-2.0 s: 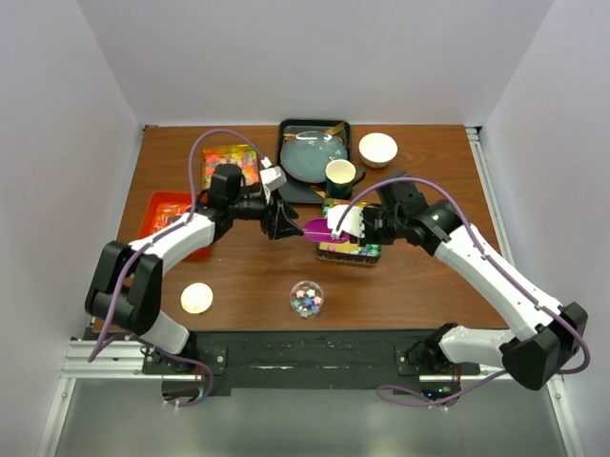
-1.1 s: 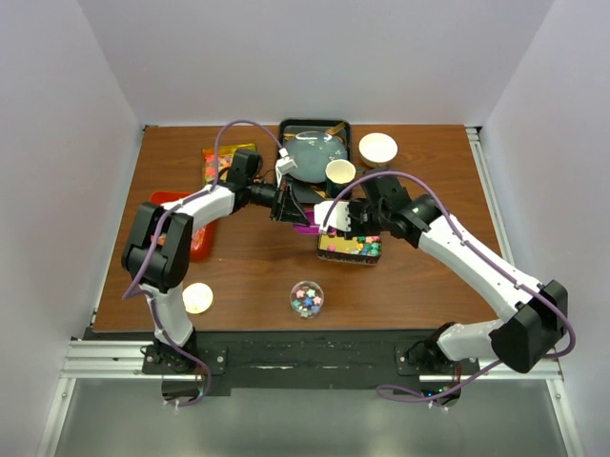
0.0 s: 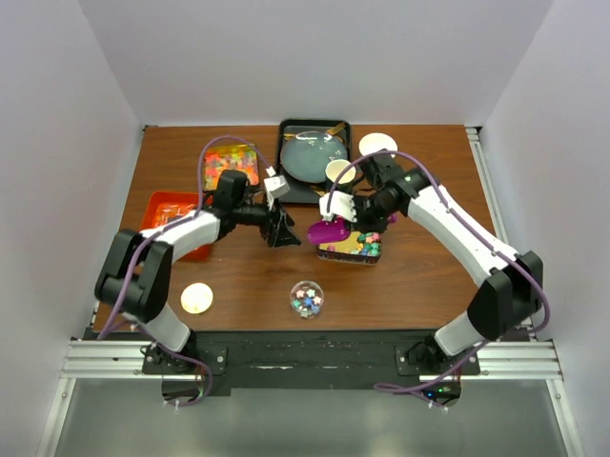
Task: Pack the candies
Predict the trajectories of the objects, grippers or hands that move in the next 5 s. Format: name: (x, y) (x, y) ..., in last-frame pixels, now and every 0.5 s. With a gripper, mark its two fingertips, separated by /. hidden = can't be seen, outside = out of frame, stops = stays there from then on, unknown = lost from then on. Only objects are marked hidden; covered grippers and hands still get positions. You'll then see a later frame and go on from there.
purple plastic scoop: (341, 228) (369, 219) (385, 223) (376, 224) (369, 230) (363, 238) (355, 240) (348, 237) (346, 234) (344, 230) (344, 226)
robot's left gripper: (295, 224)/(301, 242) (298, 234)/(309, 254) (308, 235)/(319, 256) (310, 241)/(321, 260) (313, 240)/(324, 258) (317, 239)/(328, 257) (319, 239)/(330, 257) (319, 239)/(330, 257) (317, 238)/(328, 255) (308, 231)/(319, 250) (292, 225)/(304, 243)
robot's right gripper: (362, 231)/(361, 223) (385, 219)/(385, 212) (399, 227)/(400, 220) (389, 226)/(390, 219) (382, 232)/(385, 225) (378, 250)/(382, 245) (368, 252)/(373, 248) (355, 244)/(361, 240) (351, 242)/(356, 239) stops

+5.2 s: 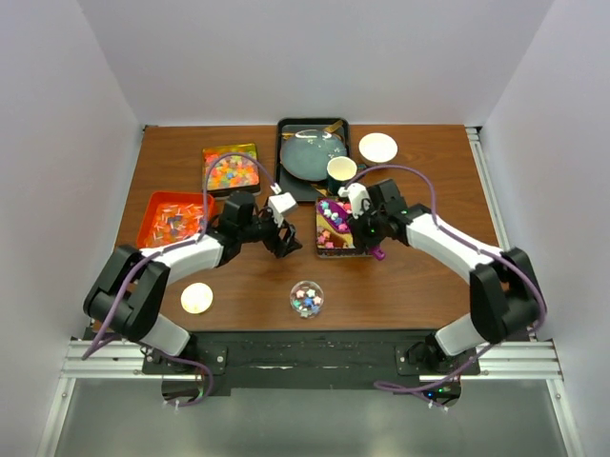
purple plastic scoop: (344, 224) (340, 235) (349, 272) (344, 277) (335, 280) (331, 265) (347, 242) (353, 234) (355, 232) (356, 231) (360, 228)
orange tray of lollipops: (177, 225) (177, 225) (177, 225) (177, 225) (177, 225) (177, 225) (177, 225) (177, 225) (178, 225) (182, 226) (201, 231)
robot's left gripper: (289, 226)/(301, 244) (261, 214)/(280, 234) (222, 209)/(248, 225) (211, 209)/(239, 223) (202, 211)/(231, 224) (198, 224)/(226, 234) (209, 222)/(218, 226) (218, 230)/(229, 235) (201, 203)/(221, 209) (210, 224)/(218, 226) (226, 236)/(227, 236)
robot's right gripper: (355, 244)/(359, 239) (357, 247)/(359, 240) (375, 272)/(373, 264) (372, 272)/(368, 265) (365, 267)/(361, 259) (358, 257)/(356, 248) (380, 240)/(380, 231) (381, 237)/(381, 229) stops

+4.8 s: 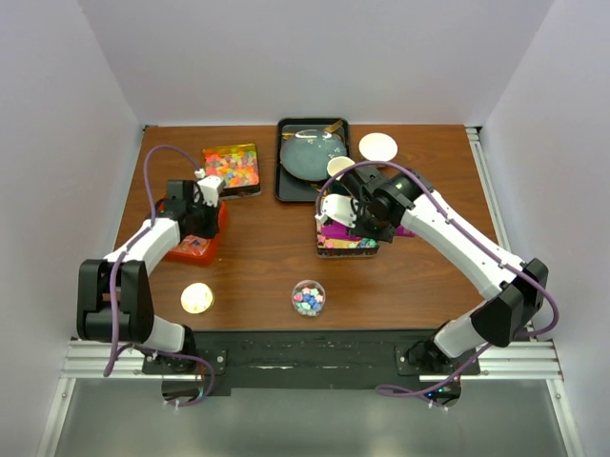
purple plastic scoop: (356, 230) (365, 223) (374, 218) (388, 220) (371, 217) (351, 213) (336, 207) (332, 206) (331, 206) (343, 197) (345, 214)
gold tin of star candies: (347, 227) (347, 227) (347, 227) (371, 225) (380, 225) (386, 226) stops
orange tray of lollipops: (188, 229) (222, 233) (270, 241) (308, 238) (316, 238) stops
robot's left gripper: (216, 230)/(219, 231) (244, 245)/(245, 246) (278, 265)/(278, 266) (311, 266)/(312, 266) (305, 242)/(310, 264) (294, 211)/(303, 223) (311, 209)/(313, 211) (308, 213)/(308, 212) (305, 209)/(303, 205) (277, 190)/(295, 206) (266, 237)/(286, 257)
robot's right gripper: (382, 236)/(383, 228) (389, 229)/(390, 221) (399, 224)/(401, 216) (413, 228)/(416, 220) (414, 239)/(416, 231) (376, 221)/(376, 213) (355, 213)/(356, 205) (347, 214)/(348, 207) (349, 213)/(349, 206) (362, 192)/(359, 186) (366, 205)/(362, 199)

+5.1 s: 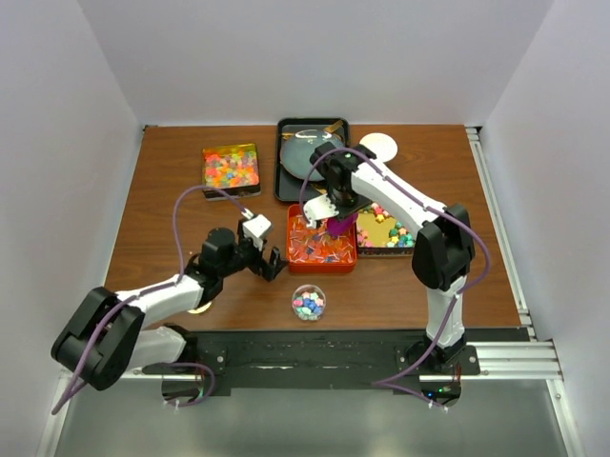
purple plastic scoop: (345, 217) (345, 209) (346, 204) (344, 205) (342, 209) (340, 218) (331, 228) (325, 235) stops
robot's left gripper: (267, 241)/(288, 261) (272, 257)/(291, 278) (279, 255)/(296, 279) (282, 257)/(297, 280) (283, 256)/(298, 279) (286, 253)/(300, 276) (291, 253)/(303, 275) (293, 253)/(305, 273) (292, 252)/(305, 272) (282, 225)/(301, 248) (258, 214)/(280, 236)
robot's right gripper: (365, 205)/(361, 199) (366, 194)/(361, 187) (369, 188)/(365, 182) (361, 194)/(357, 187) (357, 202)/(353, 196) (372, 203)/(368, 197) (360, 208)/(356, 202) (352, 219)/(349, 214) (347, 235)/(345, 229) stops

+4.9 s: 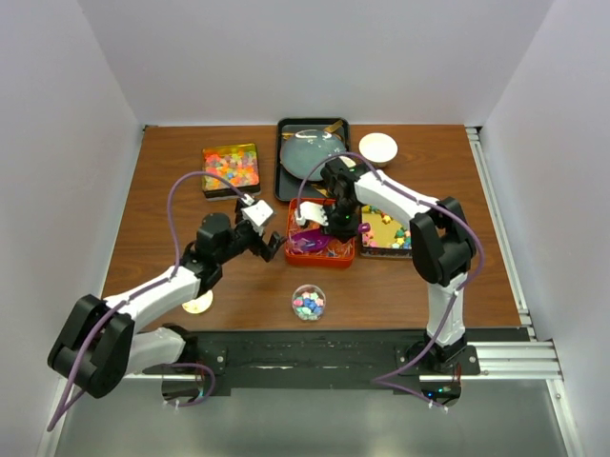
purple plastic scoop: (321, 239) (325, 236) (334, 252) (344, 267) (338, 271) (330, 277) (325, 257) (323, 238) (329, 225) (335, 213) (328, 203)
robot's left gripper: (264, 215)/(286, 237) (241, 203)/(266, 223) (248, 205)/(271, 226) (247, 203)/(270, 223) (245, 202)/(269, 222) (246, 202)/(270, 223) (276, 231)/(283, 242) (292, 245)/(294, 250) (274, 245)/(289, 263) stops
robot's right gripper: (343, 241)/(342, 234) (349, 243)/(348, 236) (358, 239)/(358, 232) (375, 255)/(371, 248) (368, 254)/(364, 247) (364, 254)/(359, 247) (369, 255)/(366, 247) (338, 237)/(337, 229) (355, 222)/(356, 214) (361, 213)/(361, 205) (355, 202)/(354, 195)

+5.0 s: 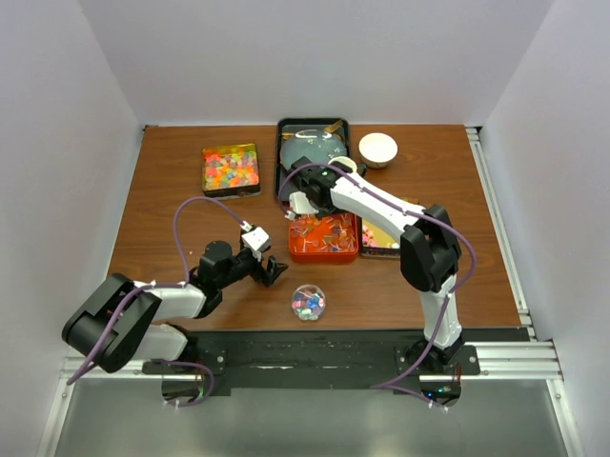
purple plastic scoop: (328, 203) (315, 217) (331, 208) (338, 208) (340, 218) (334, 227) (325, 233) (321, 237) stops
robot's left gripper: (271, 246)/(287, 264) (270, 248)/(287, 266) (272, 249)/(288, 267) (277, 251)/(290, 269) (282, 253)/(294, 270) (291, 253)/(302, 268) (292, 251)/(303, 265) (292, 247)/(303, 261) (289, 247)/(301, 262) (287, 248)/(300, 264) (281, 240)/(295, 257)
robot's right gripper: (355, 202)/(354, 195) (334, 206)/(331, 200) (350, 202)/(347, 195) (359, 203)/(356, 197) (366, 209)/(363, 203) (361, 213)/(357, 207) (351, 217)/(347, 211) (345, 230)/(342, 224) (342, 235)/(339, 229) (339, 243)/(337, 237) (336, 249)/(335, 243)

